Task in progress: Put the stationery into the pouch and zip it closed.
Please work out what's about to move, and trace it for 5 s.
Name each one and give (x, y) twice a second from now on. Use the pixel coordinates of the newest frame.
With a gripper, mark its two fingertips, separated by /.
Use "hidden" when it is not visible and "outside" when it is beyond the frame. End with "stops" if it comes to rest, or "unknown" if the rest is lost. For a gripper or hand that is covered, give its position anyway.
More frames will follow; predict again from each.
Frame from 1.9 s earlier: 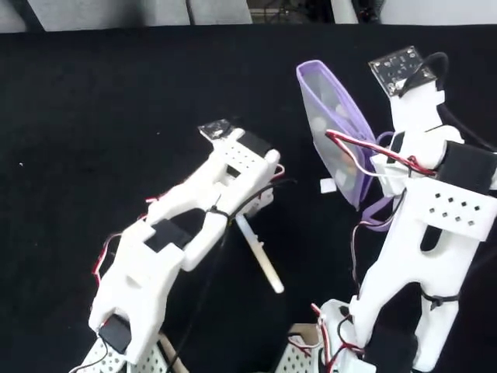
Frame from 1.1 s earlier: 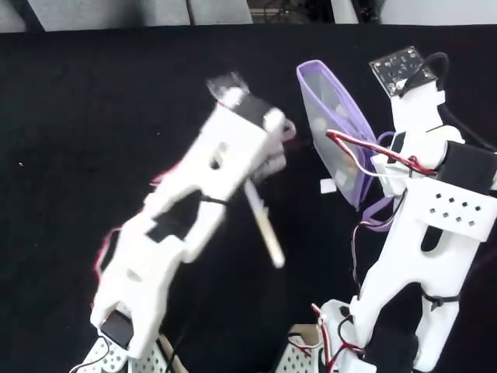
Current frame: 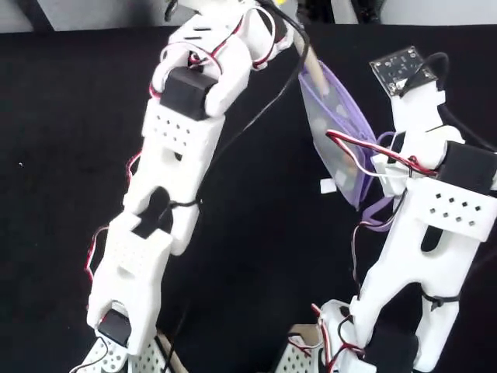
purple mesh zipper pouch: (337, 133) (337, 134) (337, 134) (326, 125) (312, 113) (294, 105) (263, 110) (250, 112) (250, 112) (260, 109) (261, 121)
pale blue and peach pen: (300, 43) (316, 85) (332, 128) hidden hidden hidden (257, 142) (257, 142) (257, 143) (266, 131) hidden
small white eraser: (328, 186) (327, 186) (326, 186) hidden hidden hidden (308, 192) stops
left gripper: (278, 14)/(290, 7) (289, 31)/(317, 21) (299, 47)/(343, 35) (234, 35)/(284, 26) (151, 16)/(205, 12) (88, 6)/(145, 6) (108, 38)/(162, 38) (141, 65)/(189, 64) (183, 89)/(223, 87) (206, 92)/(223, 88) (175, 79)/(207, 80)
right gripper: (383, 159)/(390, 156) (383, 159)/(390, 156) (383, 159)/(390, 156) (355, 125)/(362, 122) (319, 82)/(328, 79) (288, 50)/(297, 46) (274, 57)/(282, 52) (270, 59)/(277, 54) (272, 59)/(280, 53) (276, 60)/(283, 54) (273, 69)/(281, 63)

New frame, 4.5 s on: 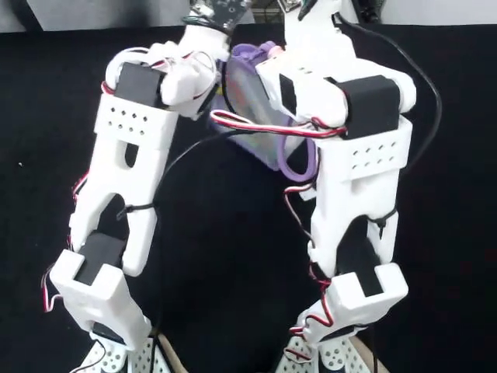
purple mesh zipper pouch: (260, 108) (261, 121) (261, 133) (263, 141) (262, 143) (261, 143) (259, 144) (254, 144) (245, 138) (228, 145) (212, 160)
left gripper: (208, 92)/(224, 89) (177, 80)/(208, 80) (145, 68)/(192, 72) (137, 84)/(200, 102) (172, 130)/(228, 162) (207, 133)/(257, 166) (228, 127)/(272, 158) (239, 127)/(268, 146) (235, 135)/(247, 141) (221, 144)/(234, 152) (206, 146)/(220, 155)
right gripper: (276, 59)/(283, 54) (274, 69)/(281, 63) (272, 78)/(279, 72) (270, 85)/(278, 78) (269, 85)/(276, 78) (267, 86)/(275, 79) (266, 87)/(274, 80) (266, 88)/(273, 81) (273, 83)/(281, 77) (292, 70)/(300, 65) (298, 67)/(306, 62)

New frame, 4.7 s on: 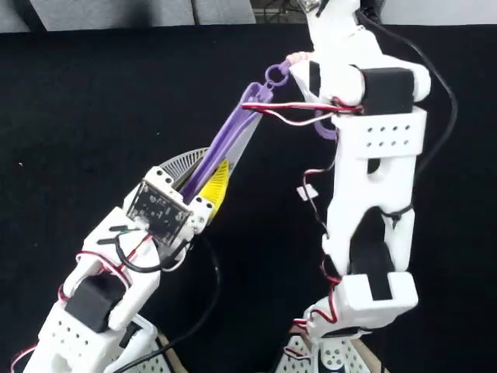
purple mesh zipper pouch: (217, 155) (207, 165) (196, 174) (187, 182) (189, 178) (202, 155) (231, 144) (230, 144) (229, 142) (230, 146) (231, 150)
left gripper: (213, 148)/(227, 159) (200, 143)/(214, 152) (187, 138)/(202, 145) (176, 135)/(192, 139) (179, 130)/(194, 135) (194, 109)/(213, 114) (201, 107)/(234, 111) (129, 96)/(172, 96) (89, 114)/(136, 108) (86, 135)/(134, 125) (87, 139)/(112, 134)
right gripper: (303, 62)/(311, 58) (295, 71)/(301, 66) (286, 79)/(292, 74) (280, 86)/(285, 80) (283, 85)/(289, 79) (301, 80)/(307, 75) (313, 83)/(319, 79) (310, 80)/(316, 76) (305, 78)/(311, 73) (300, 100)/(313, 90) (338, 89)/(358, 78)

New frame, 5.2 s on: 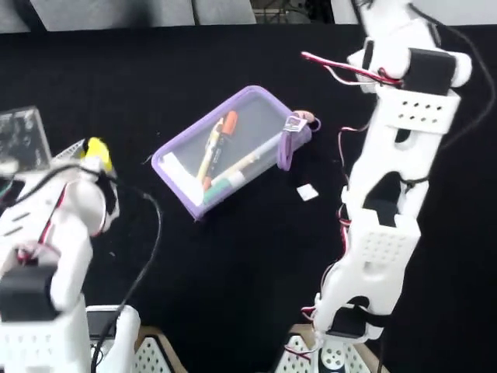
left gripper: (85, 139)/(94, 138) (94, 171)/(101, 170) (102, 203)/(109, 202) (105, 223)/(111, 223) (105, 232)/(111, 232) (105, 239)/(111, 239) stops
right gripper: (365, 72)/(385, 62) (390, 72)/(408, 66) (415, 73)/(430, 69) (396, 125)/(408, 125) (372, 170)/(382, 170) (350, 209)/(358, 209) (333, 237)/(341, 236) (328, 242)/(336, 241) stops

